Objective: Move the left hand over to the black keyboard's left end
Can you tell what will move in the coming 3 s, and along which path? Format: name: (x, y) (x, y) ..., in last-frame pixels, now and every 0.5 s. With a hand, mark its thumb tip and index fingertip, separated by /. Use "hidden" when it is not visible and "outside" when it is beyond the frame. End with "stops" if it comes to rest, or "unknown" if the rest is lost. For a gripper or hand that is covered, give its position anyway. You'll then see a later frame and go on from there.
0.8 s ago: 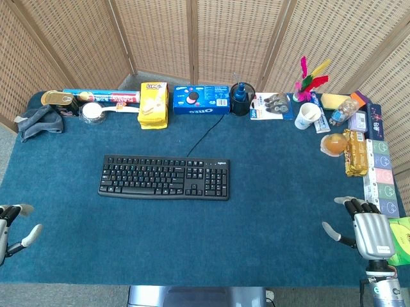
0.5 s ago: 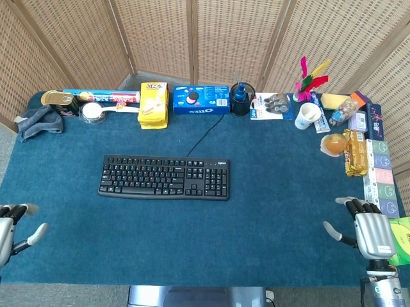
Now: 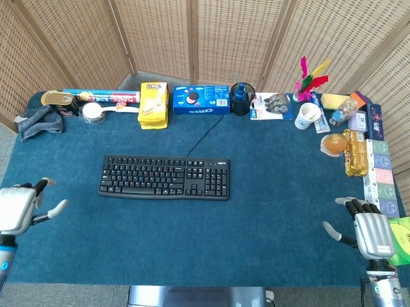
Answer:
left hand: (67, 201)/(55, 184) (96, 175)/(81, 170) (119, 166)/(102, 165) (131, 166)/(115, 165) (129, 167)/(113, 167) (128, 166)/(112, 165) (116, 169)/(102, 167)
right hand: (324, 222)/(335, 200) (326, 223)/(338, 202) (327, 223)/(340, 203) (329, 224)/(343, 204) stops

